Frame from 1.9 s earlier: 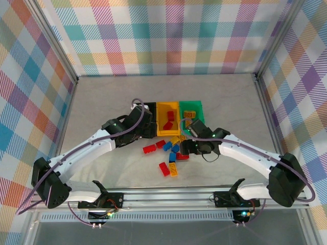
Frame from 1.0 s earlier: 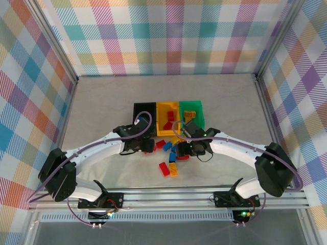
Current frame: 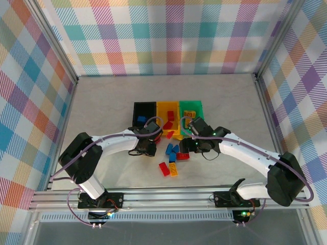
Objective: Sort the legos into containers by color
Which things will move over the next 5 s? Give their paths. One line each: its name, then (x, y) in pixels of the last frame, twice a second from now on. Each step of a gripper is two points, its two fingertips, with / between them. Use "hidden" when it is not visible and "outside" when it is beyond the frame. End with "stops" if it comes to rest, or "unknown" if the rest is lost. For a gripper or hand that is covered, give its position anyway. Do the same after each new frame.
small red lego brick: (170, 134) hidden hidden hidden hidden hidden hidden hidden (196, 138) hidden hidden
narrow blue lego brick: (169, 149) (168, 149) (167, 149) hidden hidden (166, 148) (167, 148) hidden (150, 120) stops
robot's left gripper: (146, 151)/(151, 152) (144, 150)/(151, 152) (145, 143)/(156, 145) (151, 149)/(162, 151) (161, 146)/(172, 147) (164, 147)/(169, 148) (163, 142)/(166, 143) (145, 119)/(148, 119) (142, 113)/(151, 113) (135, 119)/(145, 118) (133, 122)/(143, 121)
robot's right gripper: (183, 149)/(196, 147) (185, 147)/(199, 147) (192, 146)/(206, 146) (191, 146)/(204, 146) (191, 146)/(204, 146) (192, 145)/(204, 145) (192, 145)/(205, 145) (192, 145)/(204, 145) (188, 151)/(202, 151) (181, 160)/(196, 157) (178, 159)/(194, 152)

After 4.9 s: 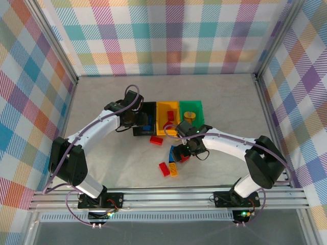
red lego brick: (183, 157) (183, 157) (183, 157) (183, 157) (183, 157) (183, 157) (186, 154) hidden hidden hidden (165, 118)
robot's left gripper: (134, 122)/(144, 122) (133, 122)/(143, 121) (133, 121)/(143, 120) (132, 120)/(142, 119) (132, 120)/(142, 119) (132, 120)/(142, 119) (131, 120)/(141, 119) (129, 128)/(140, 127) (128, 134)/(139, 134) (143, 154)/(155, 155) (163, 154)/(175, 156)
robot's right gripper: (177, 158)/(194, 151) (178, 161)/(193, 153) (177, 161)/(191, 153) (177, 161)/(190, 153) (177, 160)/(190, 153) (178, 160)/(190, 153) (181, 157)/(191, 152) (169, 126)/(180, 122) (163, 116)/(176, 112) (175, 121)/(189, 116) (192, 131)/(208, 130)

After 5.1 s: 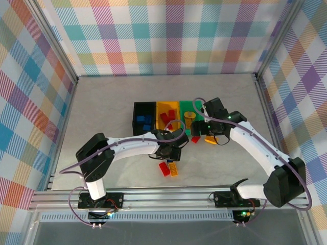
red lego brick: (164, 169) (164, 169) (164, 169) (164, 169) (164, 169) (164, 169) (164, 169) (164, 169) (164, 168) (169, 149) (172, 124)
square blue lego brick: (170, 157) hidden hidden hidden (148, 117) stops
robot's left gripper: (164, 154)/(176, 156) (168, 155)/(173, 156) (157, 138)/(162, 138) (144, 113)/(149, 113) (139, 113)/(149, 112) (128, 117)/(140, 116) (124, 121)/(136, 119) (123, 122)/(135, 120) (122, 122)/(134, 120) (120, 122)/(132, 120) (119, 123)/(131, 121)
robot's right gripper: (194, 131)/(209, 130) (195, 133)/(211, 132) (196, 136)/(211, 135) (189, 144)/(203, 142) (167, 167)/(181, 160) (156, 168)/(166, 159) (159, 170)/(167, 162) (158, 169)/(164, 162) (160, 169)/(165, 164) (161, 151)/(166, 147) (168, 118)/(173, 115)

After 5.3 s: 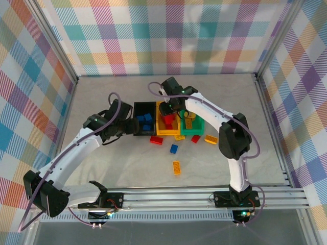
long yellow lego brick: (177, 167) (177, 167) (177, 167) (177, 167) (180, 160) (186, 135) (191, 121) (194, 122) (197, 124) stops
robot's left gripper: (122, 128)/(135, 126) (146, 145)/(159, 145) (169, 162)/(181, 164) (172, 167)/(181, 168) (178, 163)/(183, 164) (184, 126)/(189, 127) (188, 114)/(193, 115) (184, 112)/(194, 113) (170, 108)/(182, 109) (165, 112)/(177, 113) (165, 112)/(177, 113)
robot's right gripper: (164, 112)/(171, 109) (172, 106)/(183, 103) (202, 121)/(215, 121) (208, 125)/(221, 126) (211, 125)/(225, 127) (214, 129)/(228, 131) (211, 136)/(224, 140) (208, 135)/(223, 140) (204, 132)/(219, 136) (201, 130)/(214, 135) (201, 138)/(215, 142)

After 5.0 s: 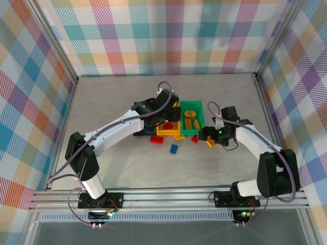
long yellow lego brick: (210, 141) (210, 141) (210, 140) (211, 139) (212, 138) (201, 118) (190, 118) stops
robot's left gripper: (165, 112)/(177, 113) (161, 111)/(174, 112) (159, 110)/(172, 111) (157, 109)/(170, 110) (154, 110)/(168, 110) (148, 125)/(161, 126) (149, 136)/(162, 138) (164, 150)/(176, 153) (170, 148)/(181, 152) (170, 147)/(179, 149) (171, 146)/(178, 148)
robot's right gripper: (200, 138)/(214, 142) (206, 140)/(218, 142) (206, 141)/(217, 142) (207, 141)/(214, 142) (208, 139)/(214, 139) (198, 118)/(205, 119) (190, 109)/(200, 110) (199, 117)/(211, 118) (203, 130)/(216, 132) (206, 130)/(220, 133) (207, 131)/(221, 133)

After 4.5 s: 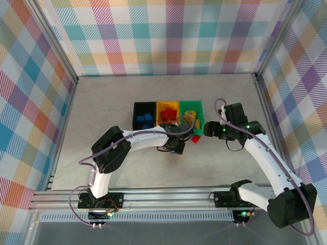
small red lego brick: (196, 138) (196, 138) (196, 138) (196, 138) (196, 138) (196, 138) (196, 138) (196, 138) (197, 139) (198, 140) (189, 132)
square blue lego brick: (174, 149) (172, 148) (171, 148) (167, 143) (149, 118) (148, 118) (147, 118) (146, 118) (146, 118) hidden hidden
robot's left gripper: (171, 147)/(179, 149) (171, 146)/(178, 148) (171, 146)/(177, 148) (165, 139)/(169, 140) (148, 112)/(153, 112) (139, 111)/(150, 112) (135, 112)/(147, 112) (134, 113)/(145, 112) (134, 111)/(145, 111) (134, 115)/(146, 115) (134, 130)/(145, 129)
robot's right gripper: (206, 130)/(220, 133) (207, 131)/(221, 133) (207, 131)/(221, 133) (207, 131)/(220, 133) (197, 143)/(210, 144) (191, 139)/(205, 141) (191, 137)/(204, 138) (191, 137)/(203, 138) (195, 139)/(202, 140) (198, 140)/(203, 140) (182, 122)/(187, 121)

